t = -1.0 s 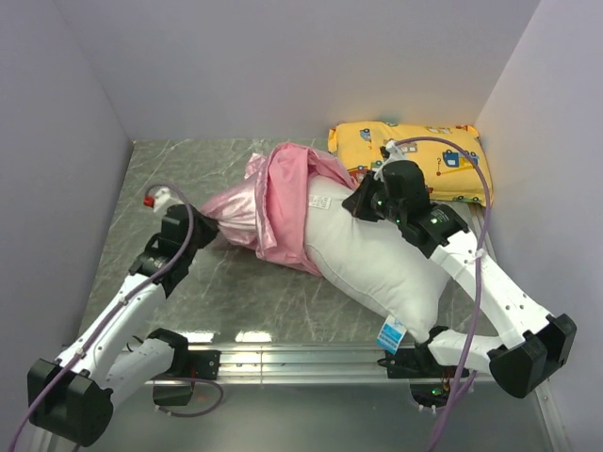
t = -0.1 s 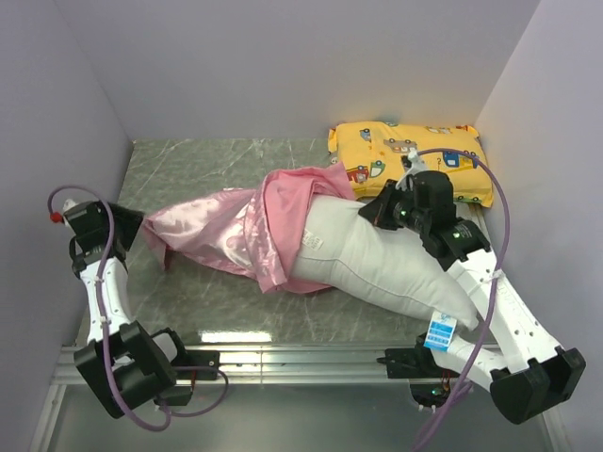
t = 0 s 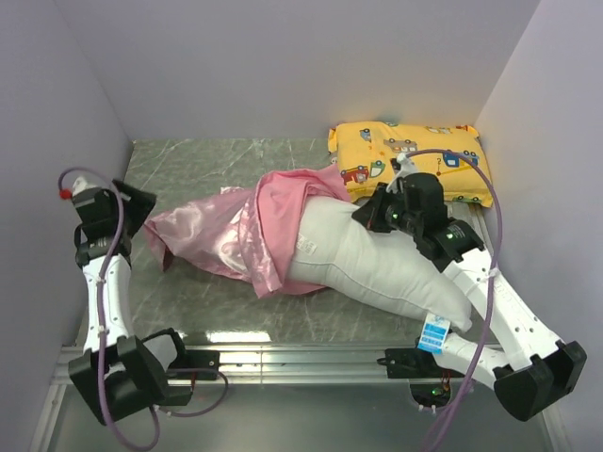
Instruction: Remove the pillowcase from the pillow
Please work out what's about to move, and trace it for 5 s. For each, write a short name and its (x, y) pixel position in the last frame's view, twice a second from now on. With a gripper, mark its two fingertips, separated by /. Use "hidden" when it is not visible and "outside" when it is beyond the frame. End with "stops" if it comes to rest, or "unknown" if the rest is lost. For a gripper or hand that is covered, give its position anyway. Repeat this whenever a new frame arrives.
white pillow: (363, 252) (351, 252) (342, 250) (339, 248) (342, 252) (346, 256) (358, 249) (368, 250) (380, 249) (387, 250) (390, 250)
pink satin pillowcase: (251, 230) (239, 230) (228, 229) (224, 227) (227, 232) (227, 236) (244, 238) (250, 237) (264, 226) (268, 218) (269, 211)
robot's left gripper: (140, 216)/(154, 196) (243, 201)/(273, 199) (260, 195)/(266, 195) (217, 195)/(217, 195) (235, 217)/(235, 217) (237, 217)/(237, 217) (240, 217)/(240, 217) (245, 217)/(245, 217) (227, 199)/(254, 189) (258, 229)/(292, 226) (280, 243)/(286, 242)
robot's right gripper: (354, 214)/(354, 214) (333, 224)/(333, 224) (332, 226)/(332, 226) (347, 232)/(347, 232) (322, 229)/(343, 223) (263, 249)/(284, 235) (307, 233)/(307, 233) (330, 239)/(330, 239) (330, 222)/(330, 222) (331, 215)/(331, 215) (328, 220)/(328, 220)

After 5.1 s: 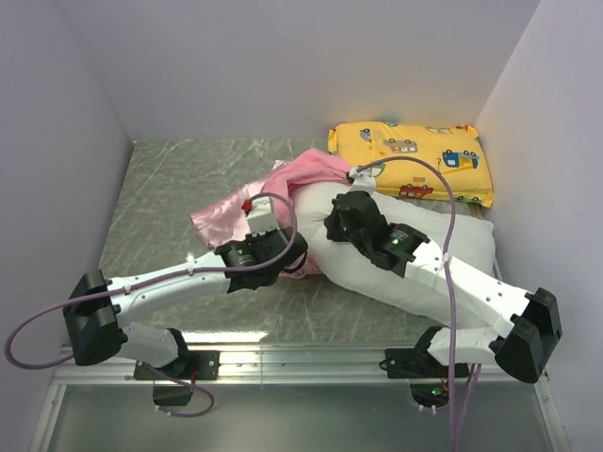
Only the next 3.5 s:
white pillow: (390, 250) (369, 262) (363, 261) (331, 243) (327, 222) (321, 232) (317, 237) (317, 236)
pink satin pillowcase: (269, 210) (254, 211) (238, 211) (219, 222) (236, 231) (233, 241) stops
robot's left gripper: (279, 245)/(280, 245) (211, 244)/(211, 244) (191, 234)/(191, 233) (205, 240)/(205, 240) (210, 251)/(228, 239) (194, 224)/(216, 212) (188, 212)/(218, 202) (188, 209)/(218, 201)
robot's right gripper: (328, 220)/(328, 220) (330, 214)/(330, 214) (323, 224)/(323, 224) (356, 213)/(356, 213) (320, 164)/(320, 164) (269, 206)/(269, 206) (281, 195)/(300, 193) (360, 221)/(386, 223)

